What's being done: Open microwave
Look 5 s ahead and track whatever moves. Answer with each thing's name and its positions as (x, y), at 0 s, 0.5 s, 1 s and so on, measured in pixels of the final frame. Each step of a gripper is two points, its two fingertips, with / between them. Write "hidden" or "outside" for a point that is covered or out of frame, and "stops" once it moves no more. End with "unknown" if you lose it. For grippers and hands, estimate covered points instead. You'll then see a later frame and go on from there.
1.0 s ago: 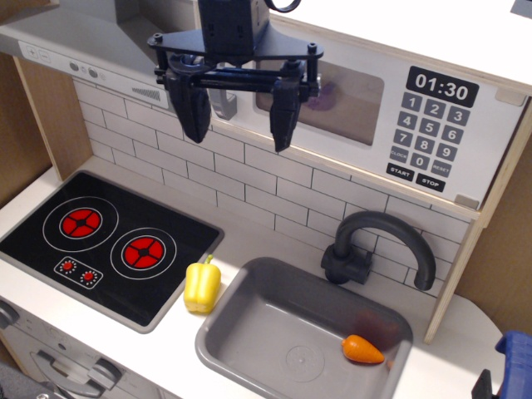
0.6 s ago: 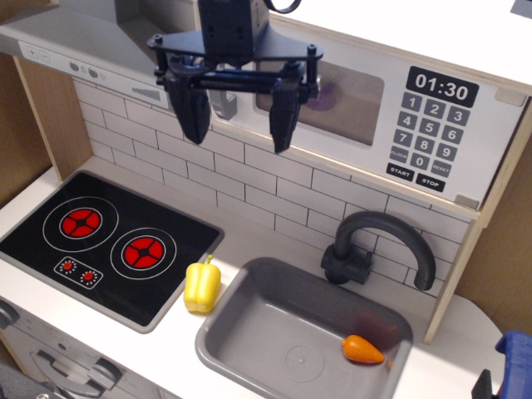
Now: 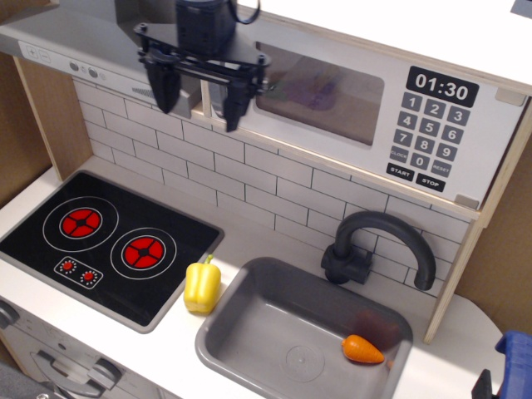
white microwave door: (349, 106) (349, 106) (349, 106) (349, 106) (349, 106) (341, 121) (335, 136) (335, 136) (335, 136) (333, 146) (330, 189)
black two-finger gripper: (165, 113)/(230, 131) (171, 98)/(228, 117) (173, 77)/(226, 94) (192, 81)/(224, 93) (200, 84)/(220, 91) (169, 122)/(193, 133) (115, 151)/(158, 180) (61, 138)/(112, 161) (81, 86)/(141, 103) (153, 119)/(221, 137) (194, 177)/(263, 201)

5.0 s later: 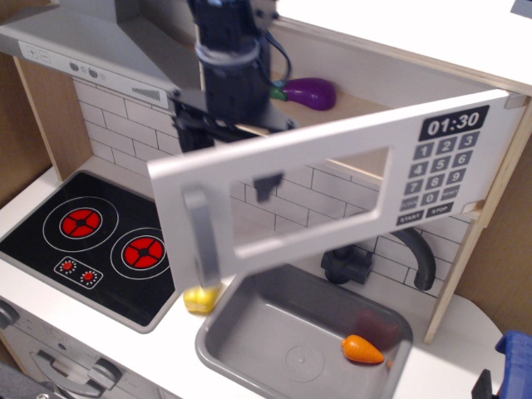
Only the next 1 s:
white microwave door: (330, 189) (359, 232) (388, 263)
black two-finger gripper: (194, 177)/(263, 201) (239, 215)/(310, 240) (274, 234)/(347, 259)

